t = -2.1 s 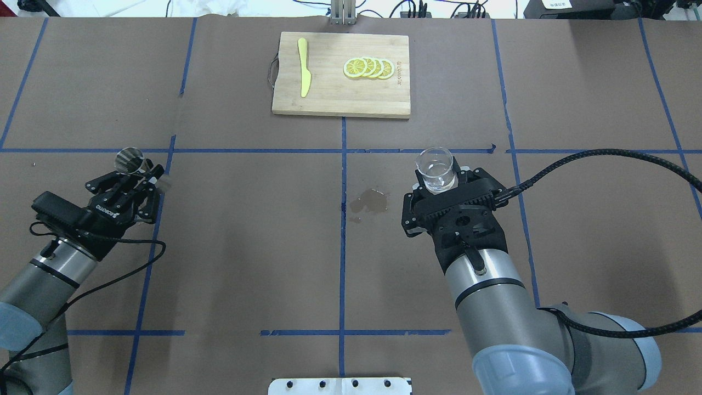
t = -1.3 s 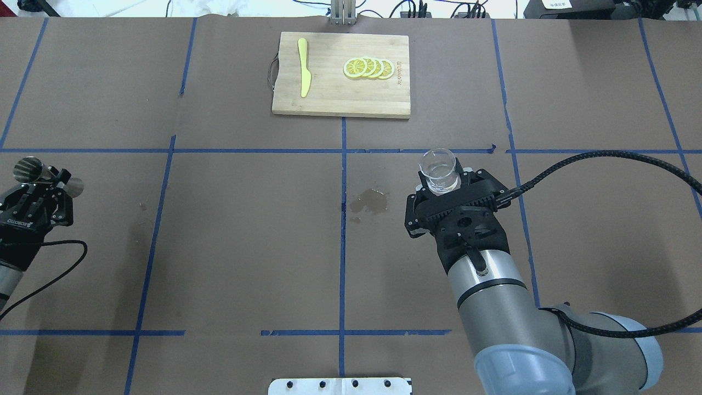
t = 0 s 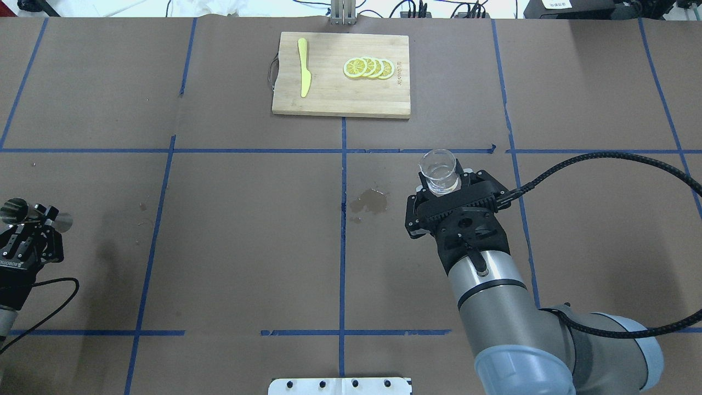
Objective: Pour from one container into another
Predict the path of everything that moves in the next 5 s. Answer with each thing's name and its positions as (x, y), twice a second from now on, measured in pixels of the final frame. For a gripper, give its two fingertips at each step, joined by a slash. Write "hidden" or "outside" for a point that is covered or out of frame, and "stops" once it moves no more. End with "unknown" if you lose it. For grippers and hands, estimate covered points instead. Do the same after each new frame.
steel jigger: (37, 215) (51, 218) (62, 220) (73, 222) (81, 225) (83, 229) (85, 231) stops
robot's left gripper: (44, 206)/(54, 208) (60, 208)/(70, 210) (73, 210)/(83, 213) (80, 212)/(90, 215) (89, 217)/(98, 219) (90, 221)/(99, 223) (92, 224)/(101, 226) (93, 224)/(102, 227) (85, 224)/(111, 231) (70, 223)/(108, 234) (61, 228)/(98, 238)

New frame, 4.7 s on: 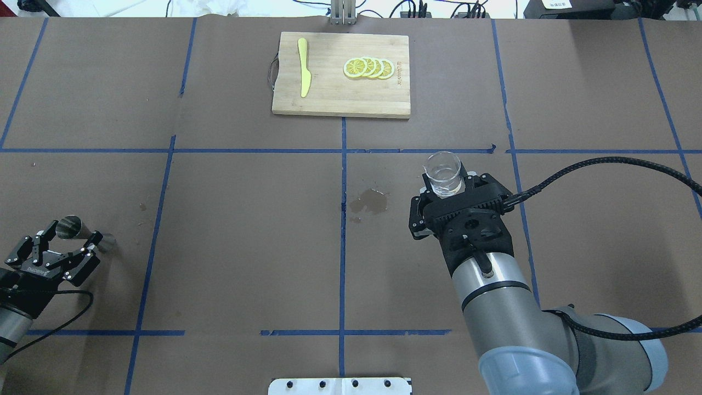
small clear glass cup: (444, 174) (445, 174) (445, 174) (445, 174) (445, 174) (445, 174) (444, 174) (445, 174) (453, 178) (481, 194) (516, 205)
robot's left gripper: (62, 223)/(101, 233) (61, 235)/(99, 246) (36, 251)/(73, 263) outside/(34, 259) outside/(10, 247) outside outside/(22, 186) outside/(35, 137) outside/(19, 96) outside/(1, 47) outside
robot's right gripper: (428, 172)/(457, 162) (428, 172)/(457, 162) (428, 172)/(457, 162) (428, 171)/(457, 162) (428, 171)/(457, 162) (428, 172)/(457, 162) (427, 172)/(456, 163) (426, 173)/(455, 164) (428, 175)/(456, 170) (464, 191)/(488, 188) (498, 197)/(520, 195)

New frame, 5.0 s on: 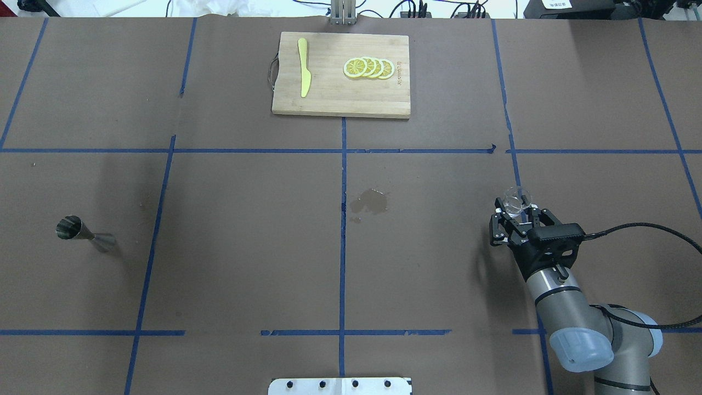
small clear glass cup: (516, 205) (519, 210) (523, 214) (521, 220) (519, 225) (520, 232) stops
robot's right gripper: (498, 197)/(520, 195) (509, 198)/(531, 195) (509, 206)/(530, 204) (506, 212)/(527, 210) (504, 215)/(526, 212) (493, 227)/(533, 222) (489, 240)/(529, 235) (497, 264)/(536, 257) (550, 269)/(587, 260) (580, 244)/(618, 235) (593, 193)/(632, 183)

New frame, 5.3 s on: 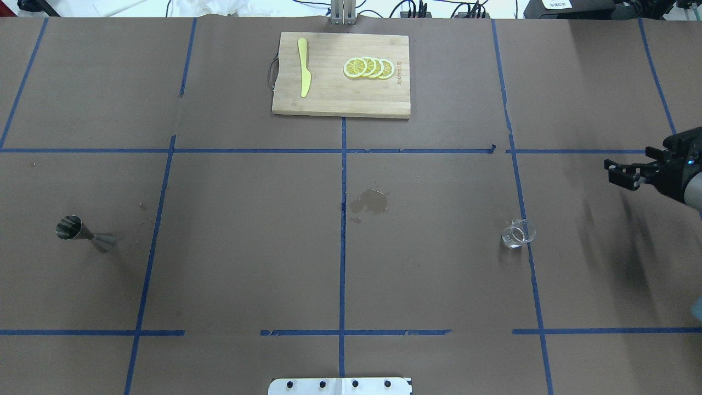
robot's right gripper: (609, 161)/(647, 149) (679, 148)/outside outside outside outside outside outside outside outside stops

